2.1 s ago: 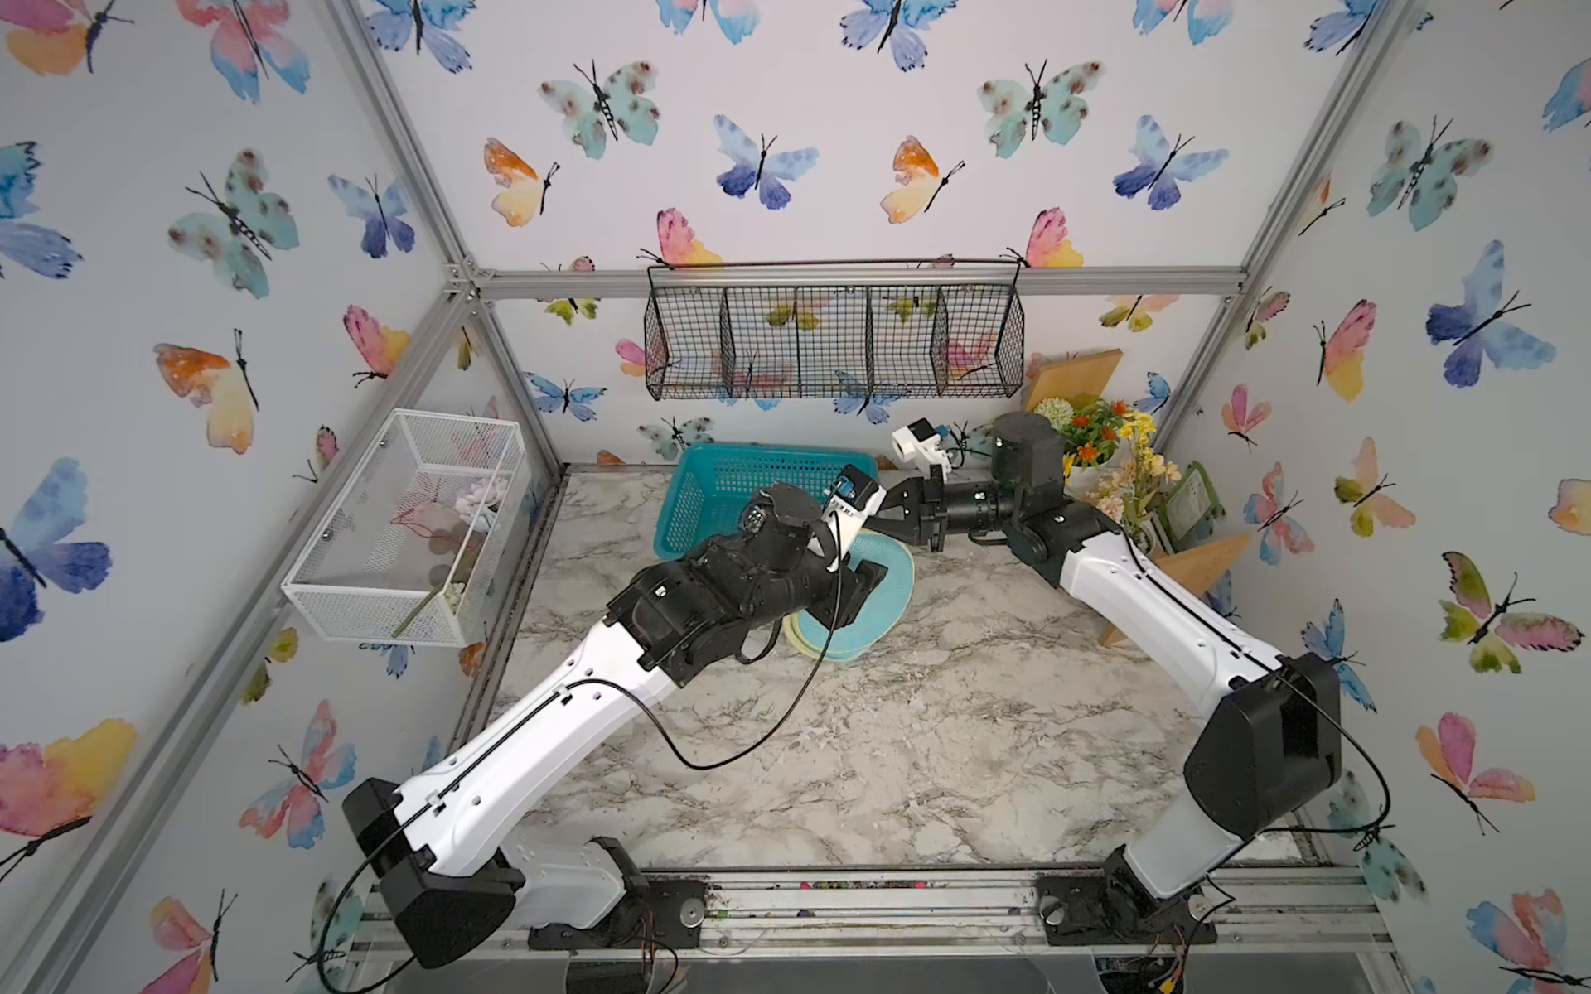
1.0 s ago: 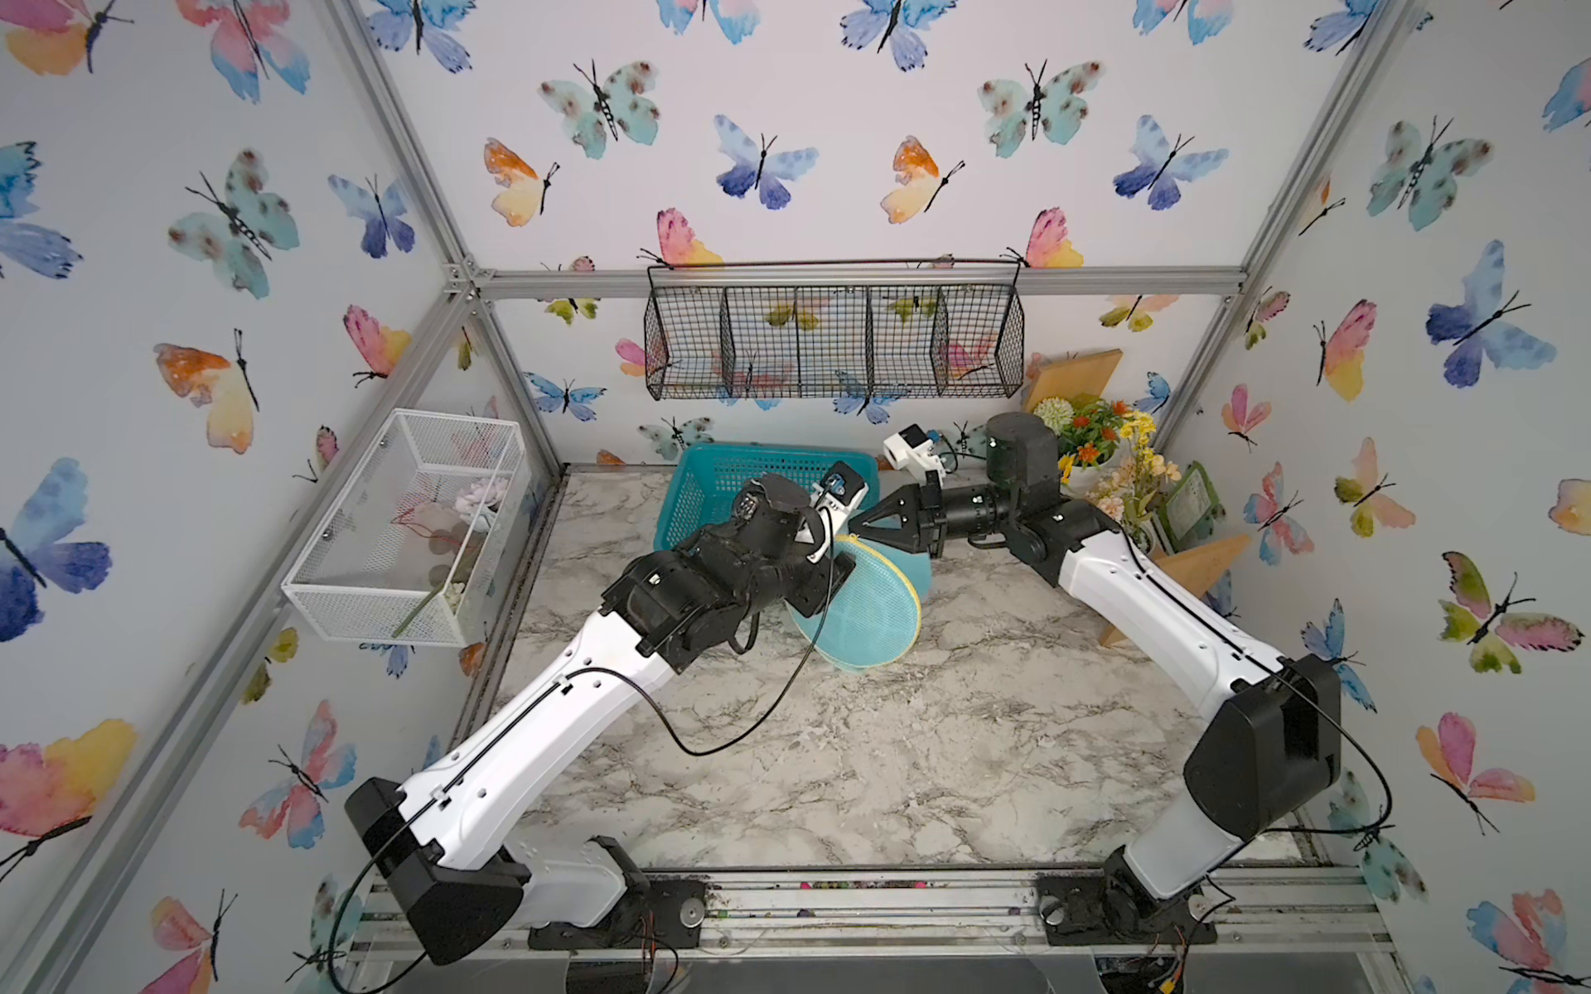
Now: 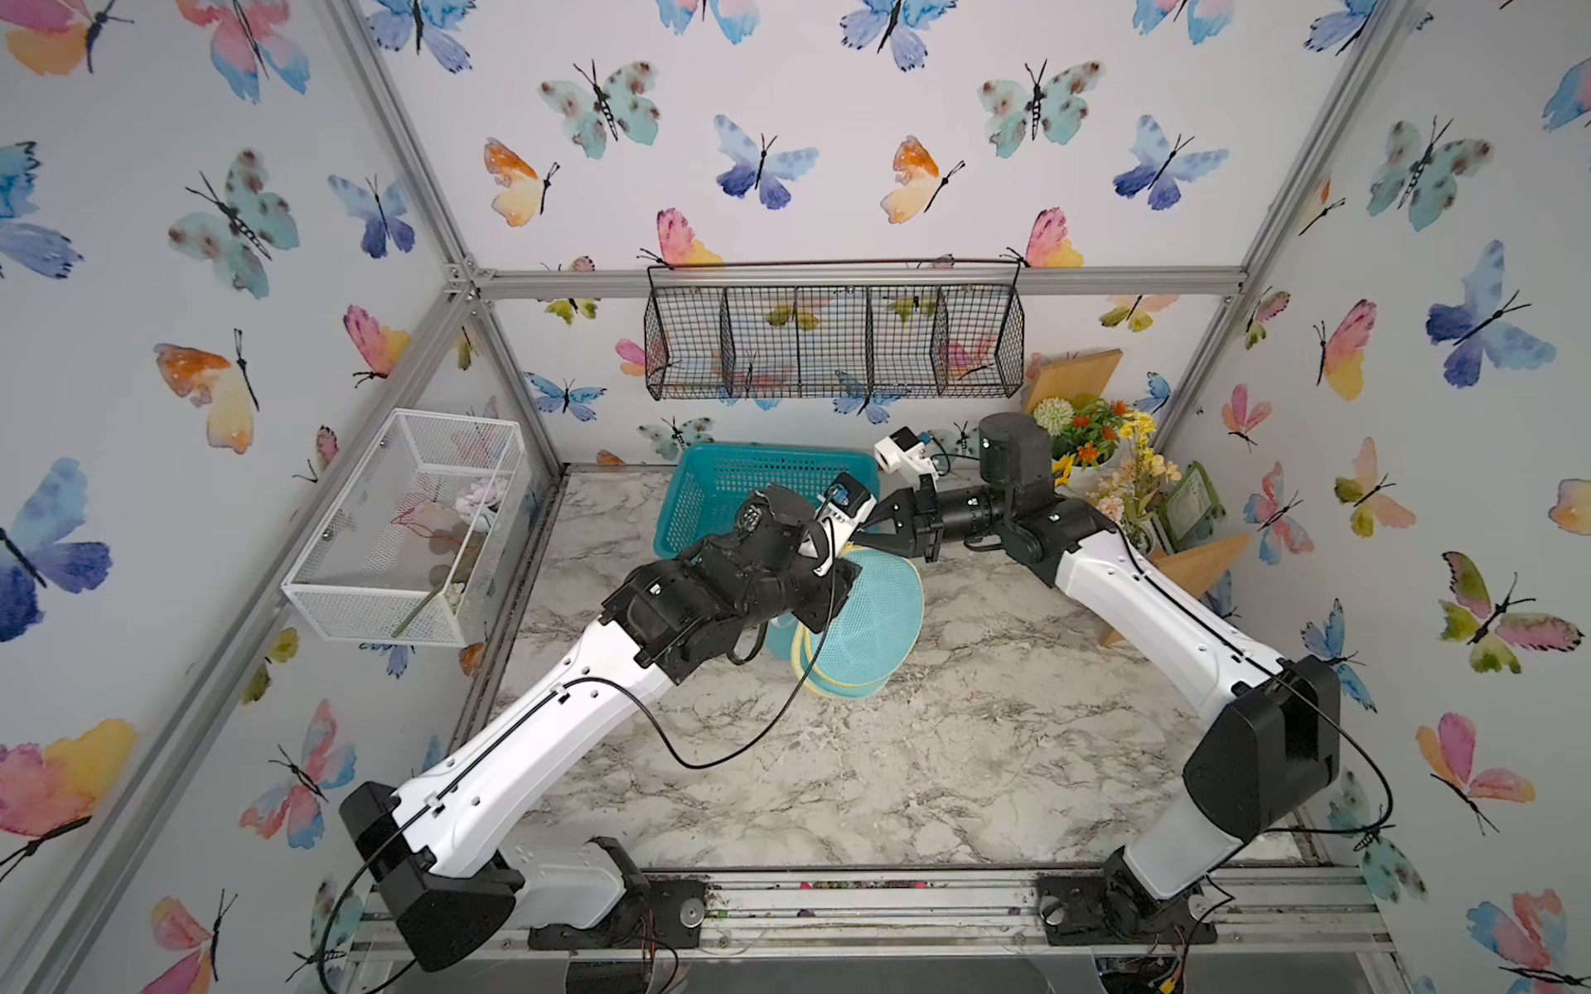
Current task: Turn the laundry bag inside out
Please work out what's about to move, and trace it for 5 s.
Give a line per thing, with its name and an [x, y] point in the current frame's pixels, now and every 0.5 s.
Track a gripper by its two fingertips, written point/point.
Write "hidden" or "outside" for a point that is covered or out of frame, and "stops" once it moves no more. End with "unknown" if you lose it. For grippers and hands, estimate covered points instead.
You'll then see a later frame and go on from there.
teal mesh laundry bag with yellow trim: [848, 616] [848, 614] [855, 586] [848, 570] [827, 572] [834, 581] [844, 583] [838, 593] [831, 602] [821, 591] [810, 571]
robot's left gripper: [837, 554]/[859, 572] [844, 560]/[847, 563] [819, 556]/[822, 558] [825, 577]/[859, 601] [791, 518]/[839, 550] [750, 537]/[815, 580] [782, 497]/[848, 544] [810, 517]/[868, 560] [834, 533]/[858, 551] [838, 563]/[871, 590] [840, 565]/[845, 568]
robot's right gripper: [844, 535]/[844, 536] [851, 526]/[851, 527] [874, 523]/[875, 524] [845, 497]/[845, 498] [846, 512]/[846, 512] [845, 509]/[845, 509] [841, 515]/[841, 515] stops

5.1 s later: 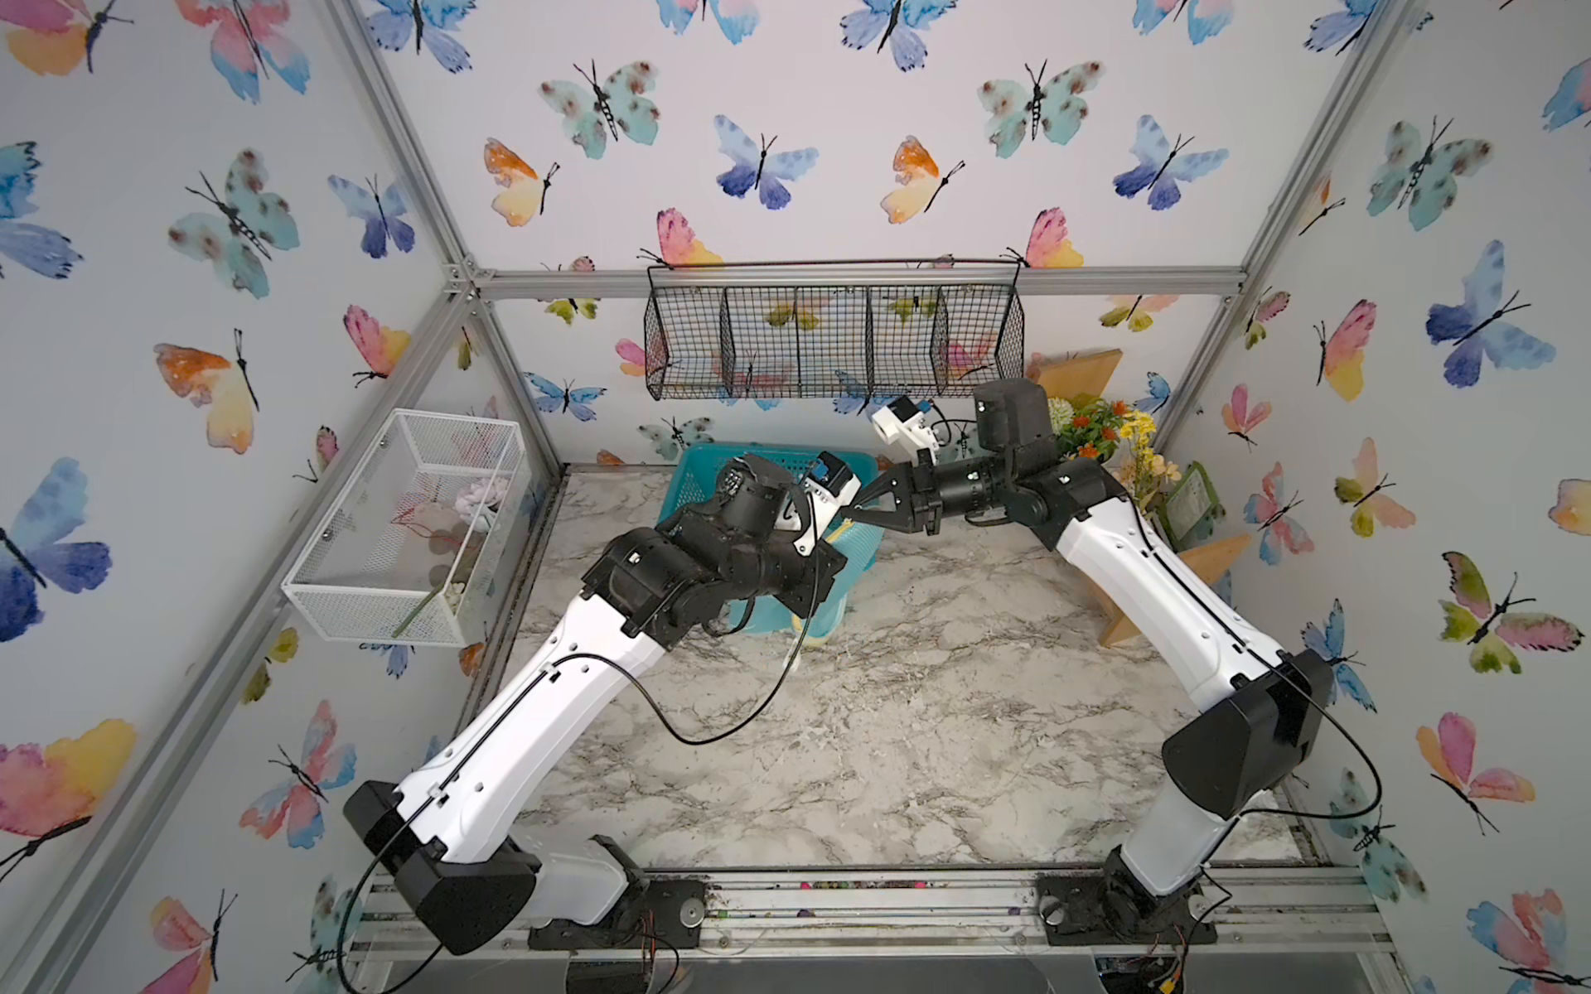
teal mesh laundry bag with yellow trim: [808, 567] [813, 564] [873, 552] [873, 561] [871, 569] [845, 554] [815, 529] [815, 542] [819, 553] stops
robot's left gripper: [840, 561]/[844, 563] [840, 553]/[843, 555] [819, 563]/[861, 593] [826, 522]/[873, 555] [835, 528]/[881, 562] [855, 539]/[867, 548] [826, 524]/[829, 526] [817, 536]/[819, 537] [821, 540]/[823, 541] [800, 530]/[802, 530] [796, 519]/[798, 518]
robot's right gripper: [845, 508]/[845, 509] [886, 512]/[886, 513] [887, 483]/[887, 484] [882, 492]/[883, 493] [853, 491]/[854, 492] [851, 495]/[851, 496] [876, 485]/[876, 486] [880, 507]/[880, 508] [896, 487]/[896, 488] [912, 507]/[912, 508] [916, 524]/[917, 524]

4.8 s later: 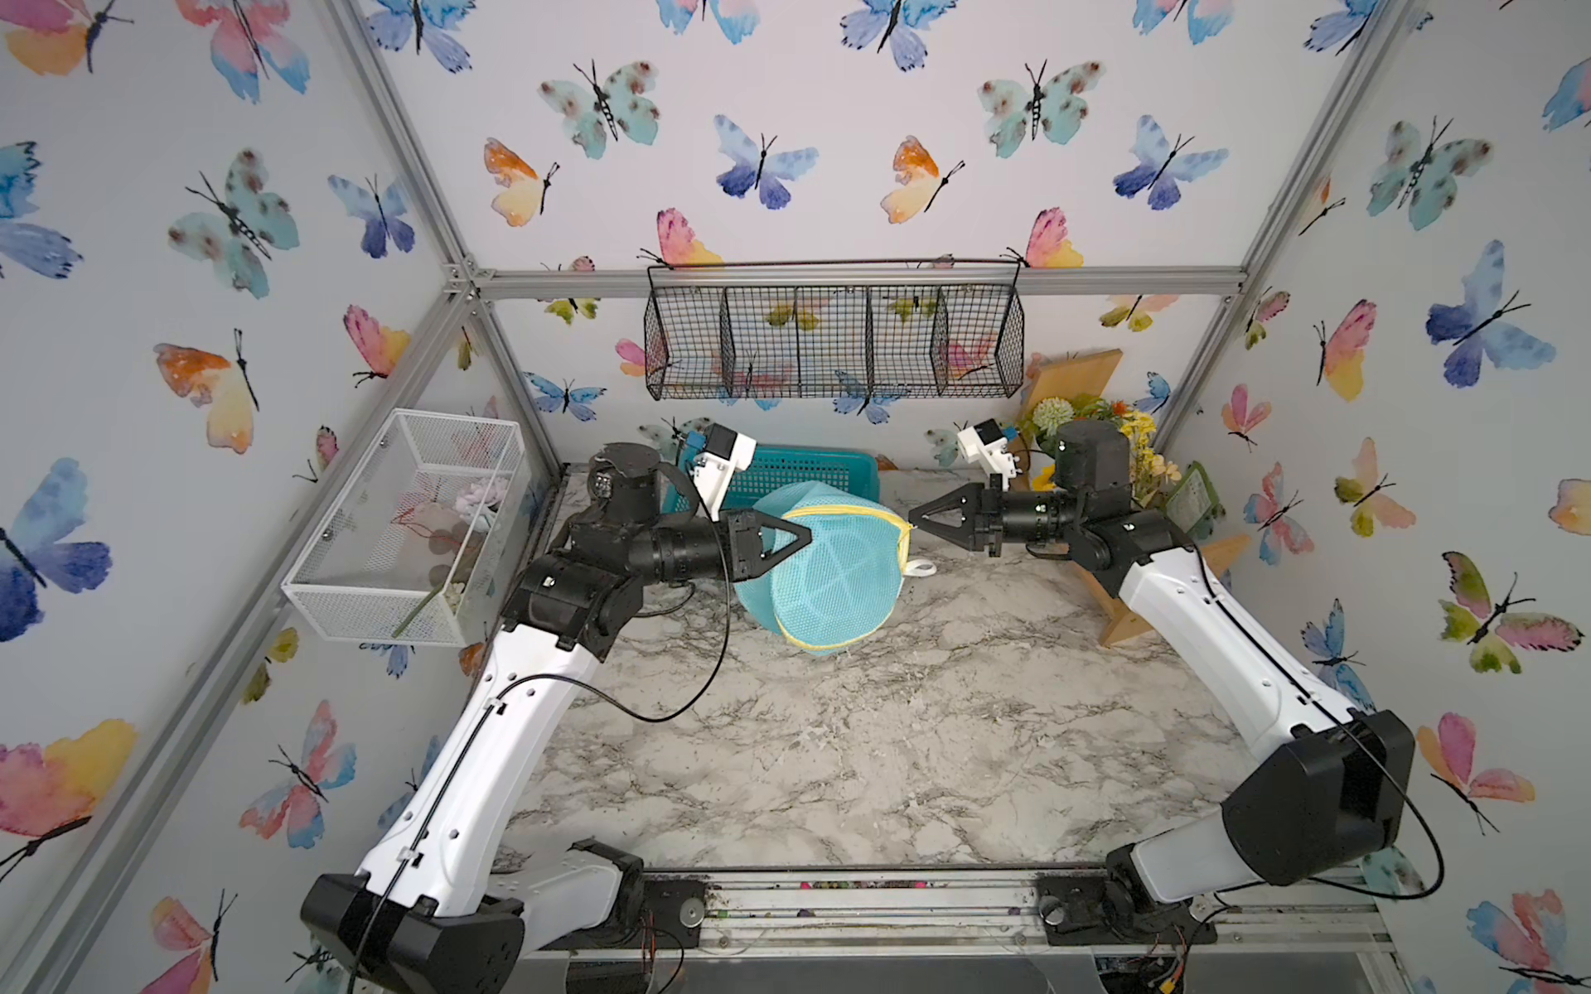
teal mesh laundry bag with yellow trim: [823, 564] [812, 573] [803, 578] [806, 566] [814, 549] [827, 555] [863, 569] [838, 583] [824, 559] [818, 533] [824, 556]
robot's left gripper: [801, 529]/[803, 529] [793, 517]/[795, 516] [779, 509]/[781, 508] [768, 509]/[771, 508] [773, 513]/[811, 507] [680, 543]/[746, 530] [750, 511]/[810, 519] [811, 510]/[867, 536] [865, 544]/[888, 559] [863, 541]/[866, 542] [855, 562]/[858, 564]
robot's right gripper: [915, 516]/[915, 516] [906, 548]/[907, 549] [892, 552]/[892, 553] [890, 555]/[890, 555] [880, 507]/[881, 508] [881, 498]/[881, 499] [877, 501]/[878, 502] [863, 505]/[864, 506] [860, 496]/[861, 497] [860, 488]/[860, 489] [871, 475]/[873, 478]

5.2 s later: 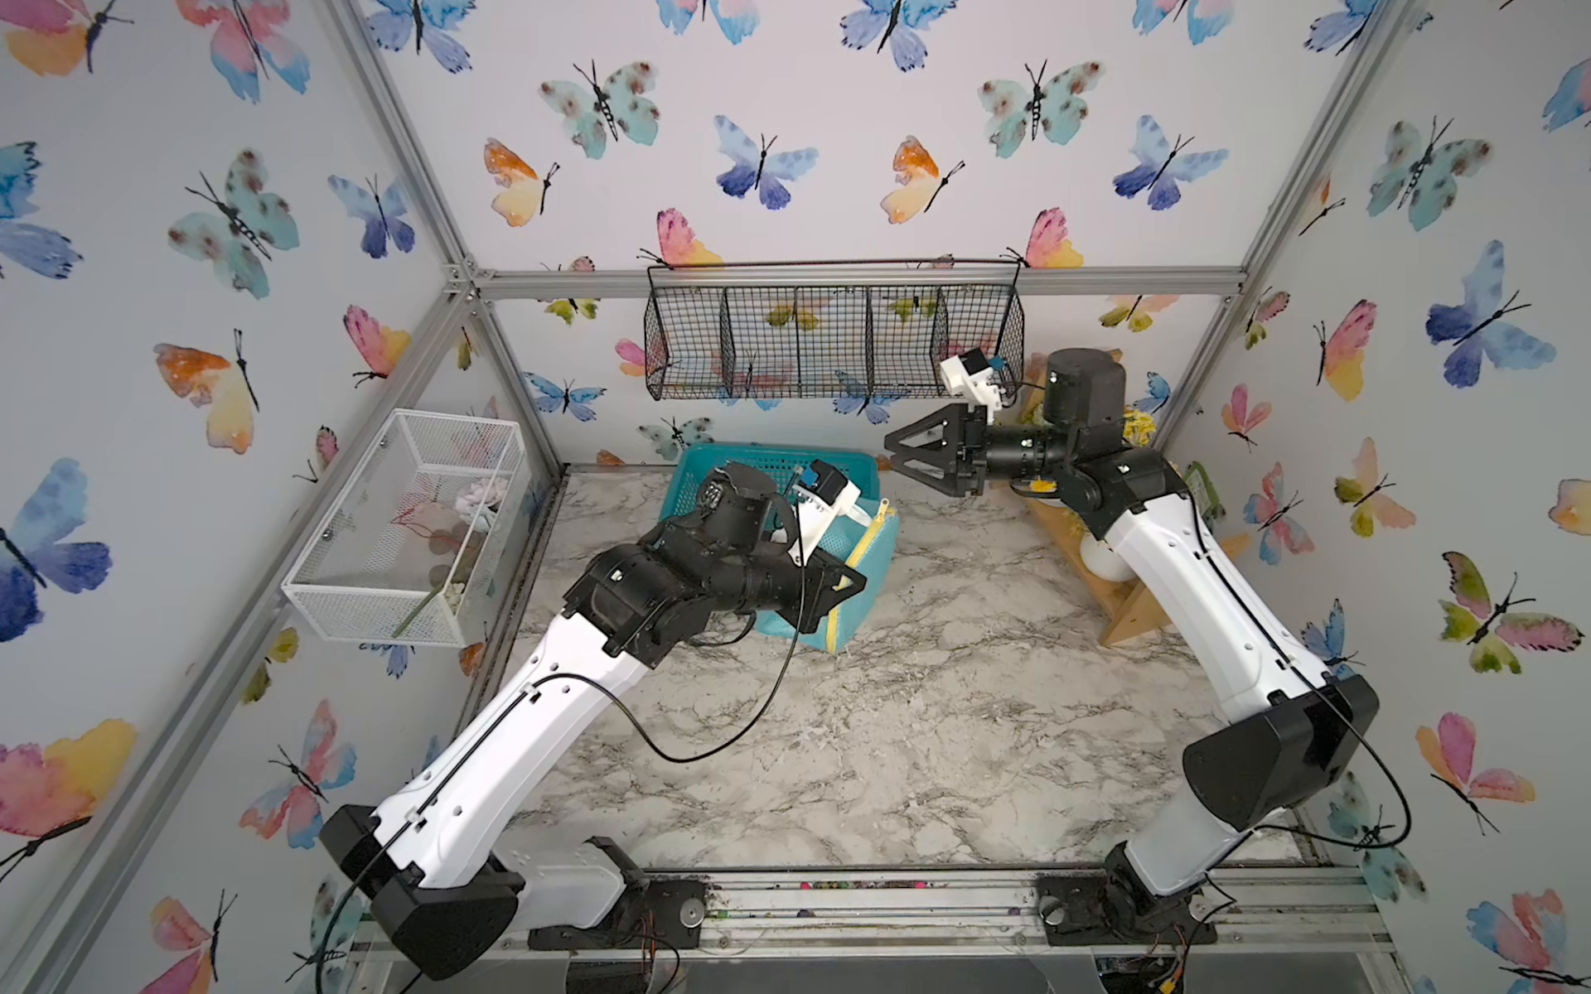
teal mesh laundry bag with yellow trim: [828, 569] [835, 629] [873, 651] [876, 671] [869, 680] stops
robot's left gripper: [859, 579]/[862, 581] [825, 601]/[826, 600] [851, 619]/[850, 617] [874, 653]/[875, 649] [841, 661]/[872, 651] [726, 541]/[791, 549] [580, 612]/[652, 595] [560, 646]/[626, 622] [589, 634]/[652, 617] stops
robot's right gripper: [889, 440]/[895, 462] [998, 417]/[998, 446] [995, 426]/[996, 456] [994, 429]/[995, 458] [997, 427]/[998, 457] [1024, 447]/[1053, 469] [1060, 594]/[1128, 602] [1035, 618]/[1099, 620] [1036, 602]/[1099, 604] stops

